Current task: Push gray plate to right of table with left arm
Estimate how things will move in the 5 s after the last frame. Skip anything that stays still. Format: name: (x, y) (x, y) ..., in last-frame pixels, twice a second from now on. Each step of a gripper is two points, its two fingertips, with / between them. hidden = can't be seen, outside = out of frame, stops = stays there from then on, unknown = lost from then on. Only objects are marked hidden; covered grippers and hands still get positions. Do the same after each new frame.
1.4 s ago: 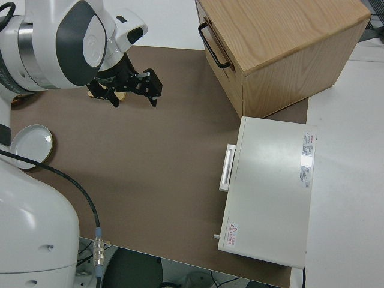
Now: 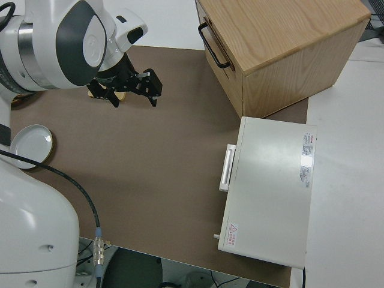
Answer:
gray plate: (31, 146) (31, 146) (31, 146) (31, 146) (31, 146) (32, 146) (32, 146) (33, 146) (40, 145) (50, 144) (59, 142)
left gripper: outside outside outside outside outside (18, 144)/(9, 148) (18, 145)/(11, 149) (17, 147)/(13, 149) (24, 147)/(21, 149) (33, 147)/(30, 148) (42, 147)/(39, 148)

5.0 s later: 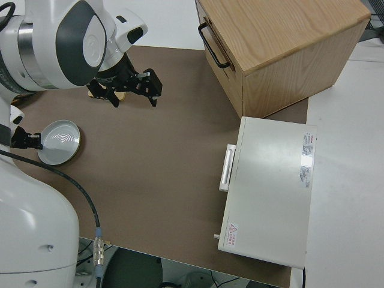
gray plate: (59, 142) (80, 142) (98, 143) (111, 144) (117, 147) (121, 151) stops
left gripper: (42, 147)/(39, 148) (62, 149)/(60, 150) (80, 151)/(77, 151) (92, 154)/(89, 154) (98, 157)/(95, 158) (101, 161)/(98, 162) (92, 157)/(83, 159) (77, 149)/(59, 152) (62, 141)/(34, 145) outside outside

